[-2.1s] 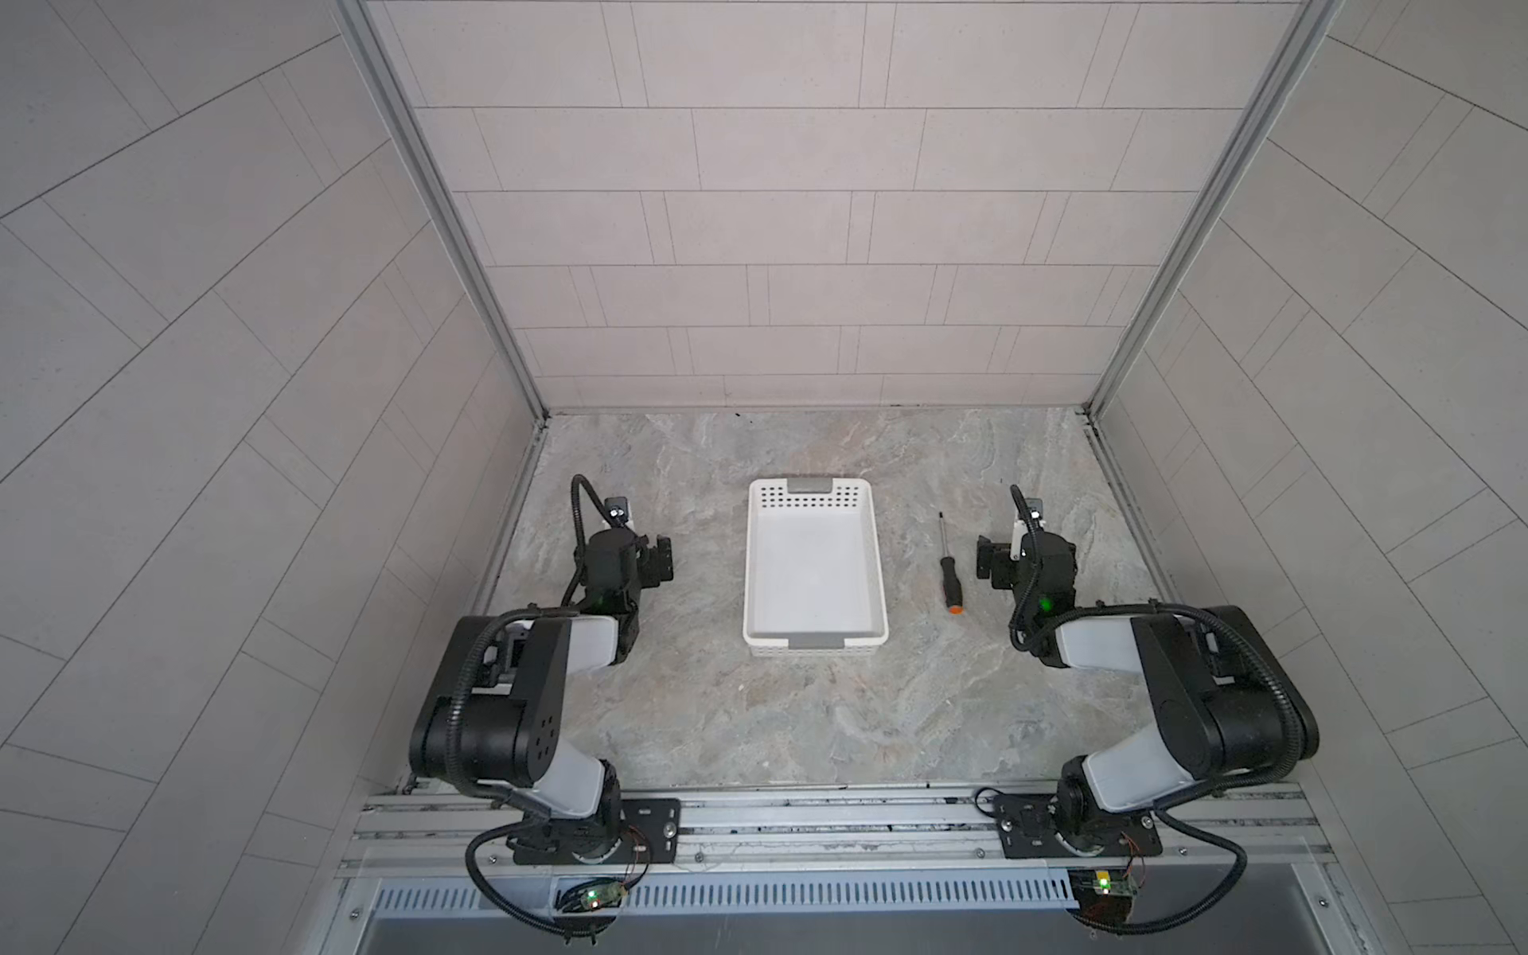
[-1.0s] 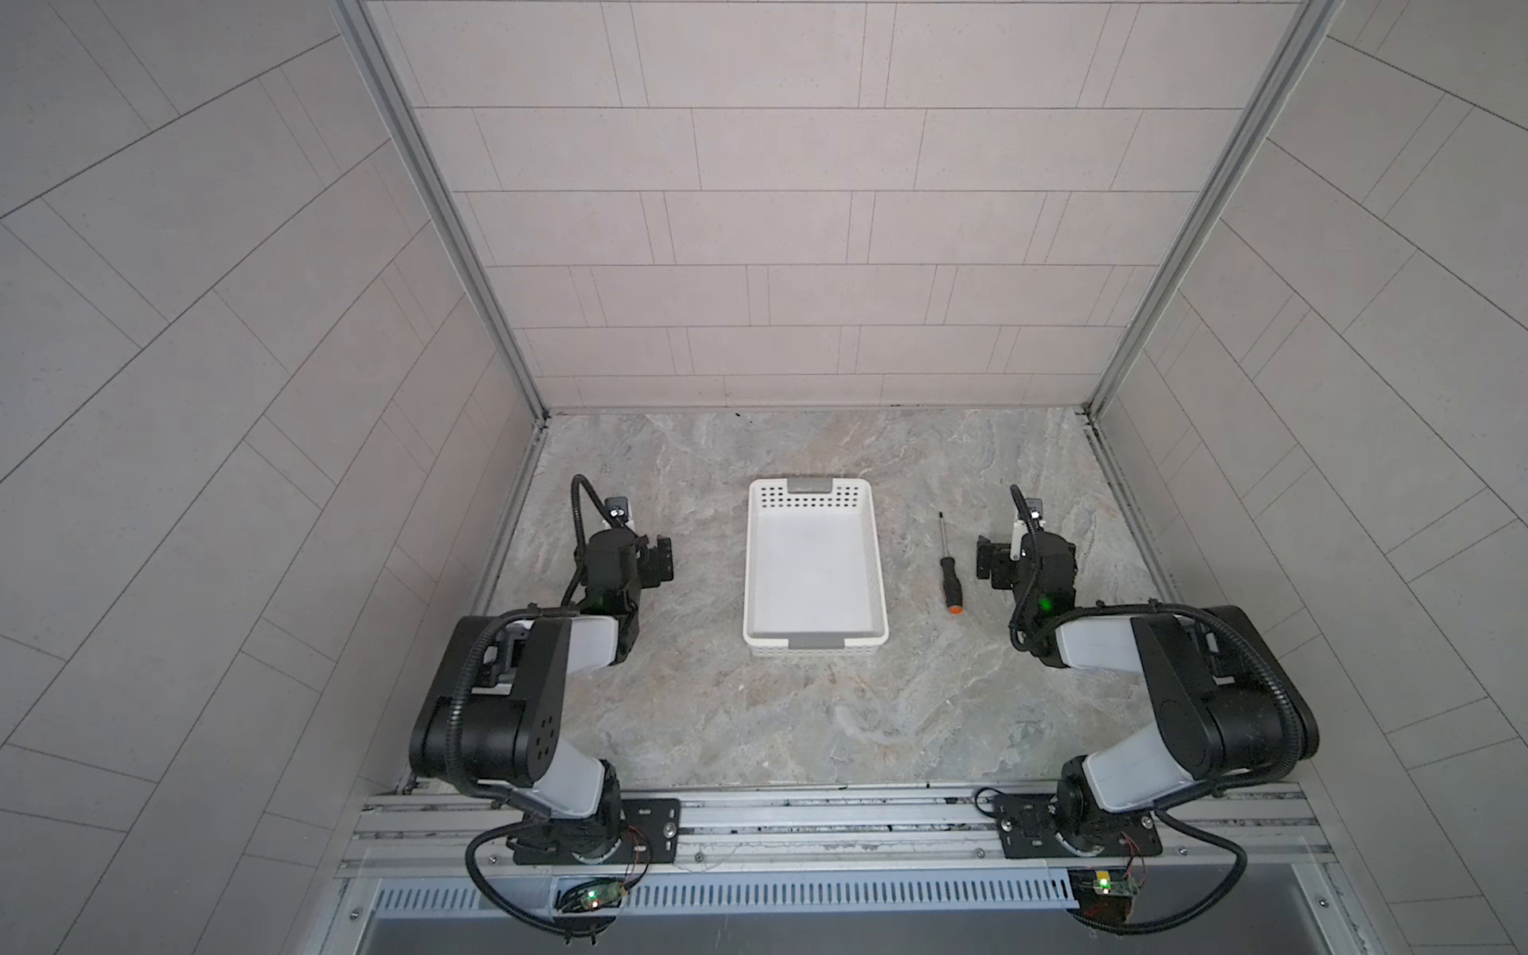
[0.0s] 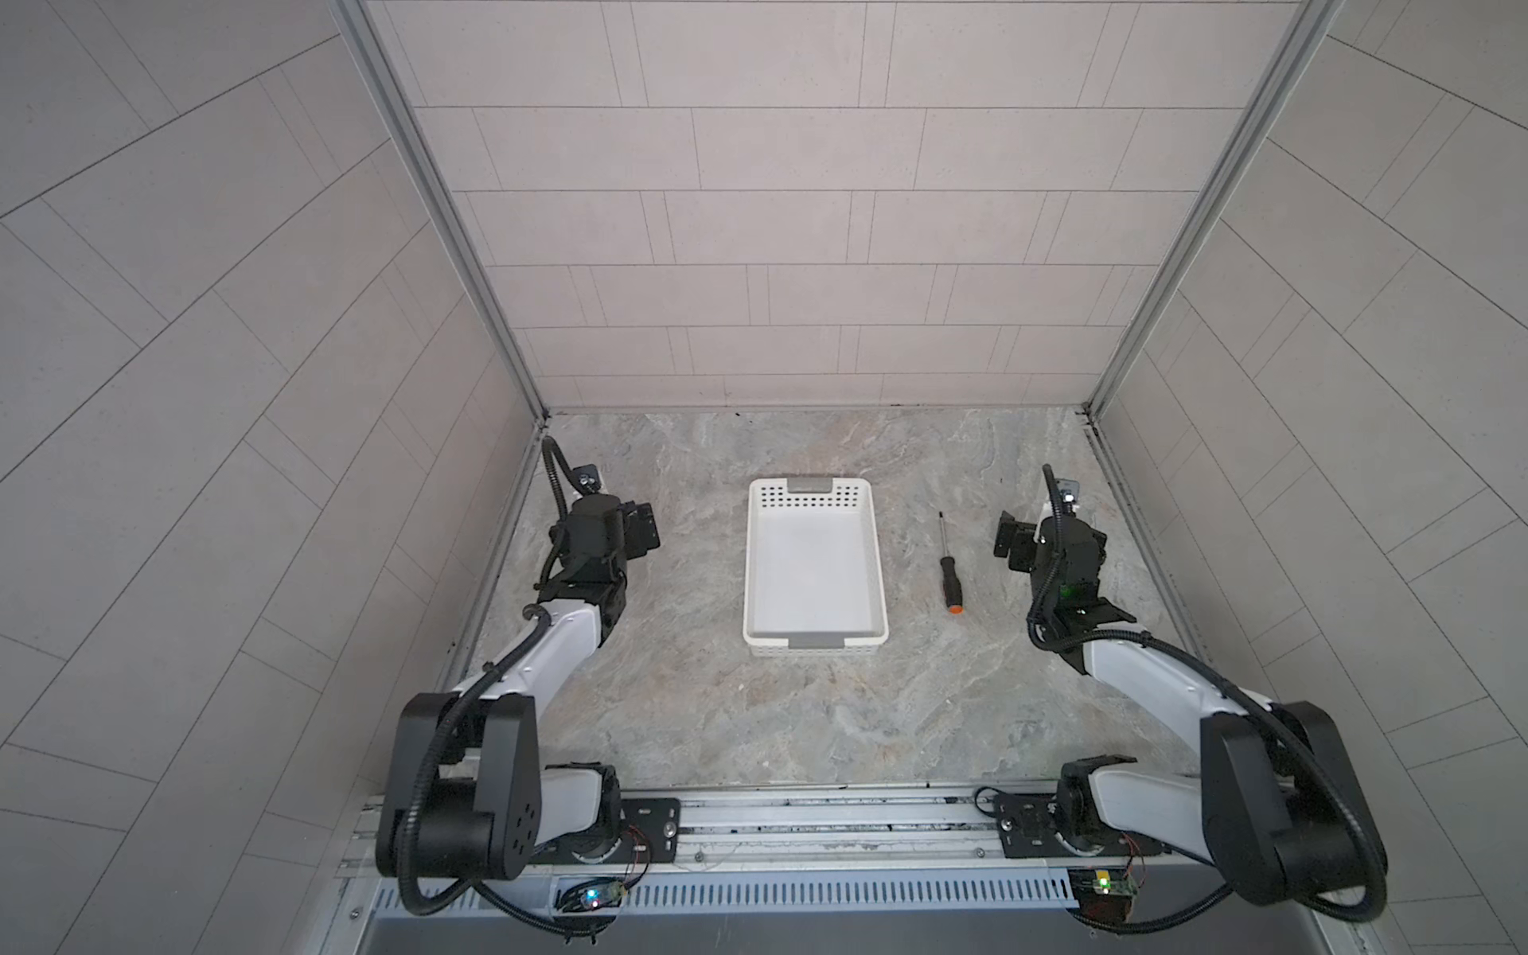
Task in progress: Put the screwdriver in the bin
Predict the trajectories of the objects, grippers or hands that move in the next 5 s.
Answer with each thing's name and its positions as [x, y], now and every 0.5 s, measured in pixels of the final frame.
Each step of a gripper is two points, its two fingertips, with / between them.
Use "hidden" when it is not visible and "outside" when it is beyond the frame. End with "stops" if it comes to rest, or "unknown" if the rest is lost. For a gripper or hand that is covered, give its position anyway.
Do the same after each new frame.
black and orange screwdriver: [950, 573] [950, 573] [950, 573] [950, 573] [950, 573] [950, 573] [950, 573] [950, 573] [957, 558] [925, 539] [832, 551]
left gripper: [582, 542]/[654, 537] [589, 540]/[669, 521] [654, 530]/[729, 540] [679, 556]/[744, 568] [677, 556]/[741, 568] stops
right gripper: [1000, 547]/[1067, 554] [972, 513]/[1053, 521] [951, 556]/[1024, 553] [941, 587]/[992, 584] [940, 587]/[981, 585] [939, 587]/[973, 585] [940, 587]/[967, 585] [943, 587]/[962, 585] [950, 577]/[970, 574] [920, 564]/[941, 559] [827, 572]/[846, 564]

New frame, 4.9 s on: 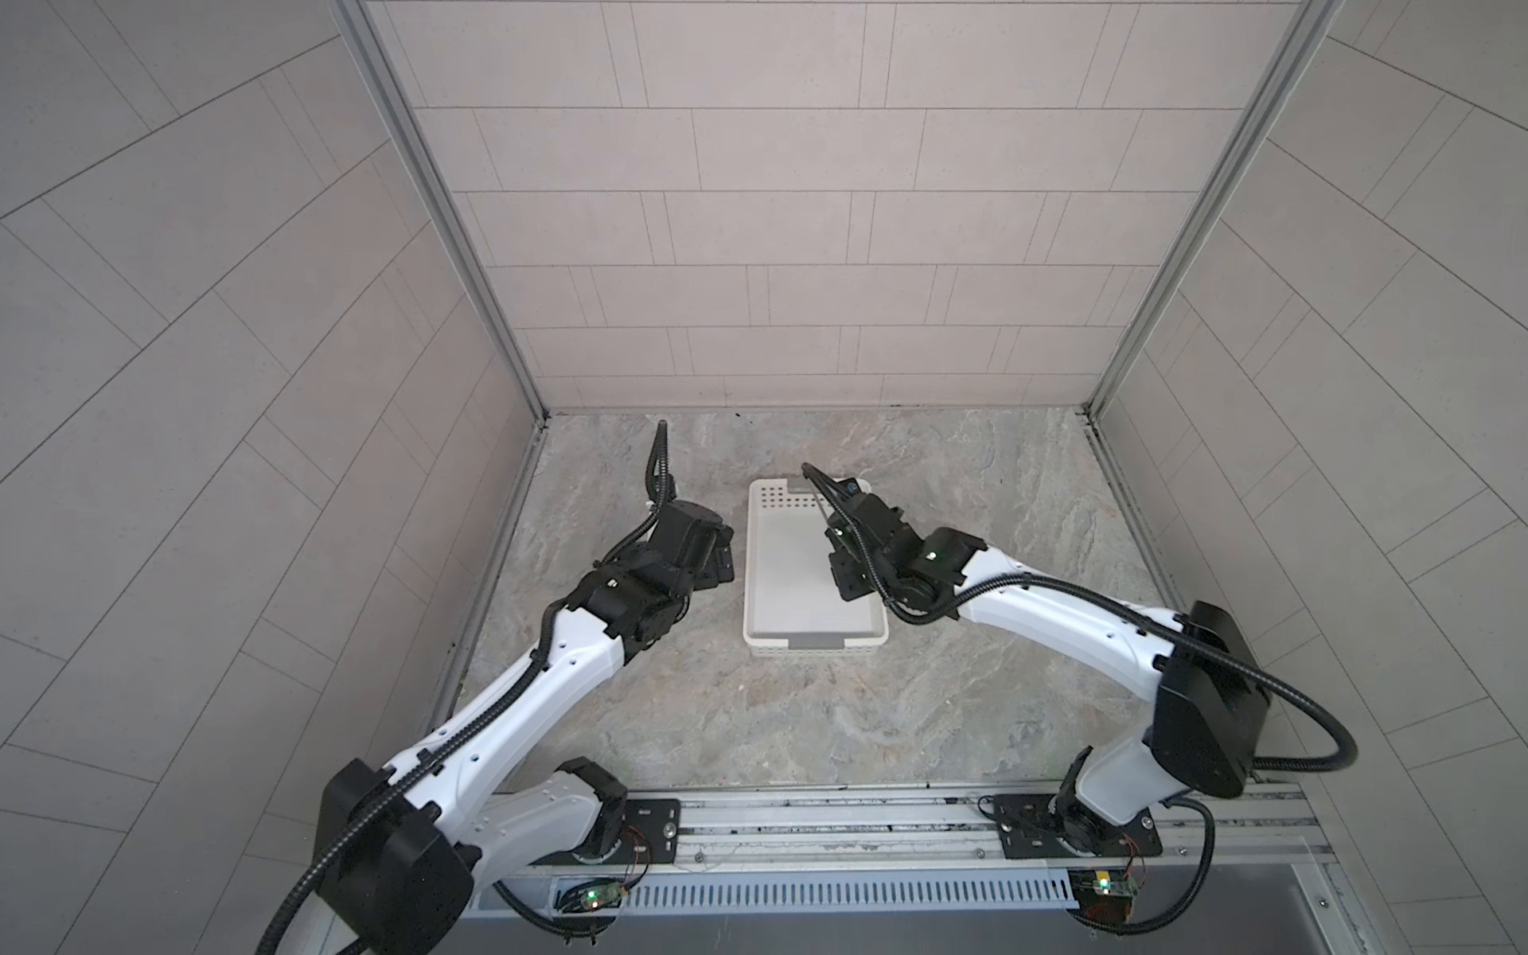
black and orange screwdriver: [840, 544] [800, 578] [798, 580] [797, 580] [811, 578] [797, 580] stops
left gripper: [668, 556]/[731, 568] [666, 556]/[728, 568] [666, 556]/[728, 568] [664, 556]/[726, 568] [653, 558]/[721, 569] [608, 563]/[698, 572] [606, 563]/[690, 568] [582, 570]/[663, 570] [573, 587]/[649, 583] [589, 585]/[658, 580] [593, 579]/[659, 575]
right gripper: [836, 566]/[855, 559] [793, 594]/[812, 587] [793, 594]/[810, 589] [790, 594]/[817, 587] [829, 574]/[879, 561] [934, 530]/[1013, 531] [972, 528]/[1050, 535] [970, 546]/[1046, 548] [977, 540]/[1048, 544] [981, 551]/[1048, 556] [983, 552]/[1050, 556]

